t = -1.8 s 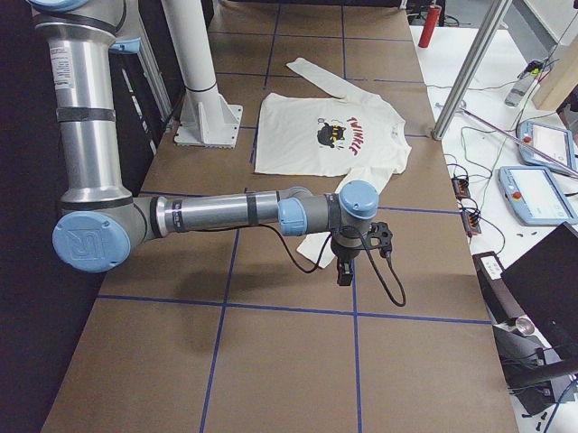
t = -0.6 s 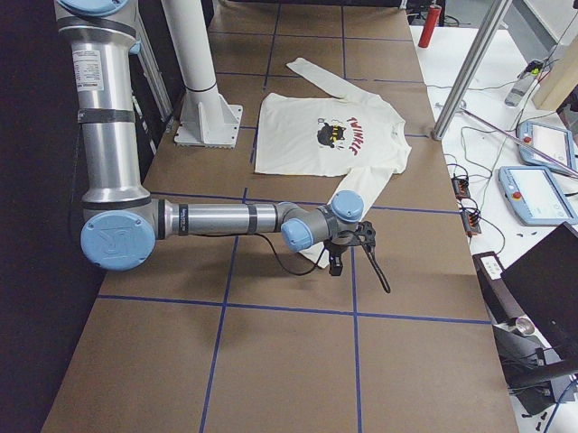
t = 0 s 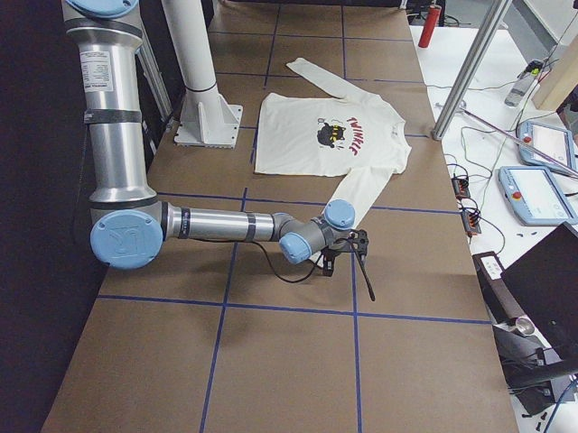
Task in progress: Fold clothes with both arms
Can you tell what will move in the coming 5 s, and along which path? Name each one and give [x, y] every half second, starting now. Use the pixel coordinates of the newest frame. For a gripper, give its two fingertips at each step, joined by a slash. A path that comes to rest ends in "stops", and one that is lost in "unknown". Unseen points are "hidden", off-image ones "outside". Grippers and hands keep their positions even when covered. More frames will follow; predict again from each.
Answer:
robot's left gripper: outside/[349, 5] outside/[348, 5] outside/[348, 6] outside/[347, 6] outside/[348, 6] outside/[348, 5] [351, 8]/[345, 14] [329, 34]/[328, 40] [314, 50]/[314, 56] [308, 54]/[308, 61] [304, 58]/[304, 64]
robot's right gripper: [327, 250]/[326, 272] [325, 258]/[324, 272] [326, 259]/[326, 260] [343, 206]/[343, 207] [354, 128]/[353, 128] [344, 86]/[344, 86] [336, 80]/[335, 84] [345, 83]/[339, 100] [356, 119]/[348, 138] [353, 130]/[346, 150] [353, 128]/[347, 148]

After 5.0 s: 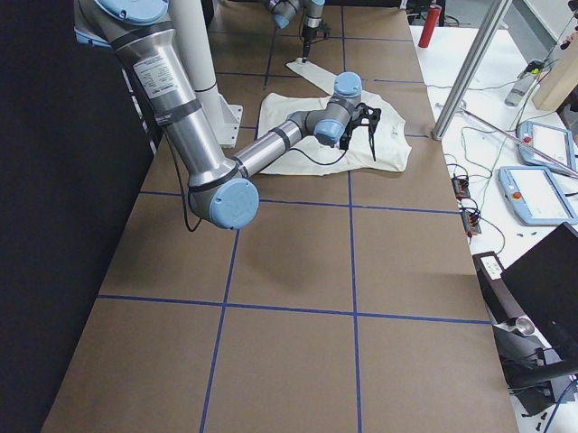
robot's left gripper: [304, 58]/[303, 64] [301, 58]/[301, 63] [301, 60]/[301, 62] [300, 61]/[300, 61] [318, 63]/[318, 63] [337, 87]/[337, 87] [339, 134]/[339, 134] [341, 140]/[343, 142] [342, 113]/[347, 116] [335, 77]/[336, 79] [333, 71]/[334, 74]
robot's right gripper: [353, 128]/[346, 148] [353, 126]/[346, 146] [352, 125]/[345, 145] [349, 125]/[342, 146] [342, 137]/[336, 159] [336, 157]/[333, 180] [335, 161]/[333, 184] [334, 162]/[331, 186] [316, 153]/[311, 174] [285, 150]/[277, 167] [262, 161]/[254, 174]

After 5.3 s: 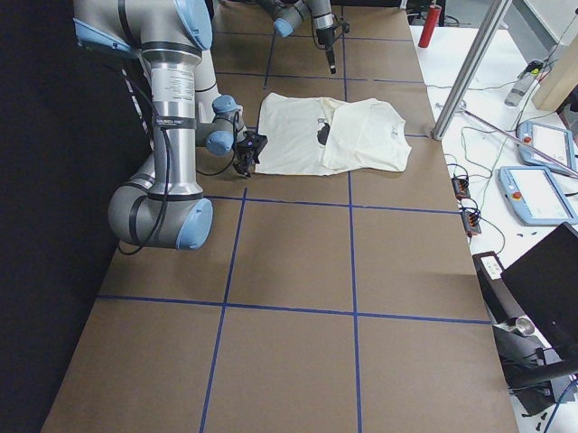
robot's left gripper: [333, 72]/[334, 75] [333, 73]/[334, 77] [333, 73]/[334, 77] [314, 77]/[318, 81] [273, 94]/[277, 100] [264, 92]/[268, 100] [267, 93]/[271, 101] [267, 95]/[270, 102] [270, 99]/[270, 99] [268, 88]/[268, 88] [264, 80]/[264, 80]
robot's right gripper: [258, 164]/[250, 176] [257, 170]/[252, 176] [256, 172]/[255, 174] [257, 168]/[257, 168] [258, 164]/[258, 164] [258, 164]/[258, 164] [258, 164]/[258, 164] [259, 164]/[259, 164] [259, 164]/[259, 164] [257, 157]/[257, 157] [247, 141]/[247, 141]

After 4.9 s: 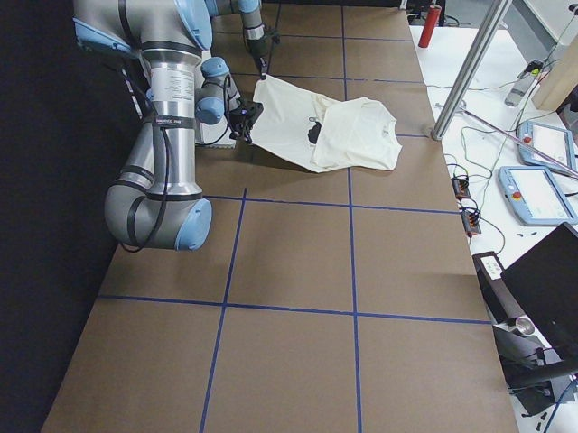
cream long-sleeve shirt: [323, 128] [314, 126] [324, 131] [332, 132] [339, 133] [346, 133] stops
robot's left gripper: [264, 81]/[265, 81] [260, 78]/[260, 78] [273, 78]/[273, 78] [311, 80]/[312, 80] [345, 88]/[345, 88] [358, 88]/[358, 89] [363, 85]/[363, 85] [363, 87]/[363, 87] [362, 85]/[366, 88] stops
robot's right gripper: [250, 143]/[250, 143] [238, 138]/[238, 138] [256, 138]/[256, 138] [301, 144]/[300, 144] [344, 158]/[344, 158] [364, 165]/[364, 165] [370, 162]/[370, 162] [372, 163]/[371, 163] [364, 154]/[361, 161] [321, 155]/[316, 164] [306, 162]/[299, 171]

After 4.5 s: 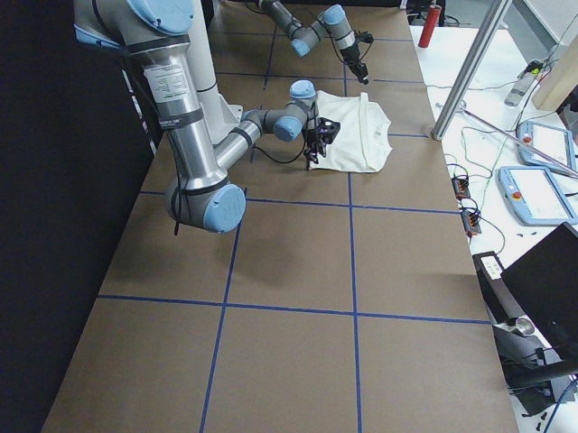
cream long-sleeve shirt: [349, 133] [349, 133] [349, 133] [349, 133] [342, 136] [323, 142] [305, 149] [291, 154] stops
robot's left gripper: [362, 83]/[367, 86] [363, 82]/[368, 84] [364, 80]/[369, 82] [365, 79]/[370, 81] [365, 79]/[370, 81] [365, 79]/[370, 81] [363, 77]/[369, 80] [347, 78]/[352, 79] [318, 83]/[325, 86] [295, 103]/[302, 108] [296, 109]/[302, 114]
robot's right gripper: [324, 155]/[319, 163] [306, 162]/[299, 171] [317, 161]/[309, 169] [318, 162]/[309, 170] [312, 164]/[307, 168] [309, 163]/[308, 163] [266, 151]/[266, 151] [229, 142]/[227, 144] [277, 122]/[263, 137] [310, 133]/[297, 150] [313, 139]/[300, 155]

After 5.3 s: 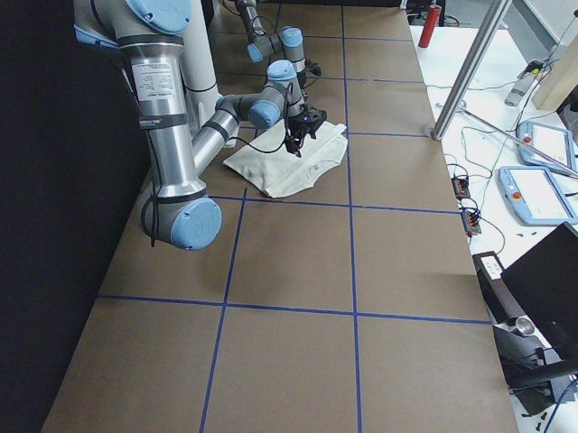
cream long-sleeve shirt: [289, 155] [307, 145] [325, 136] [343, 126] stops
robot's left gripper: [301, 110]/[302, 112] [329, 95]/[329, 96] [376, 93]/[377, 93] [381, 85]/[385, 88] [358, 68]/[364, 71] [355, 67]/[361, 69] [355, 66]/[360, 68] stops
robot's right gripper: [314, 140]/[300, 156] [313, 140]/[300, 157] [313, 135]/[300, 151] [317, 125]/[305, 141] [323, 113]/[316, 128] [314, 117]/[314, 129] [304, 126]/[307, 136] [303, 133]/[306, 142] [302, 149]/[306, 158] [299, 155]/[304, 165] [298, 133]/[295, 146]

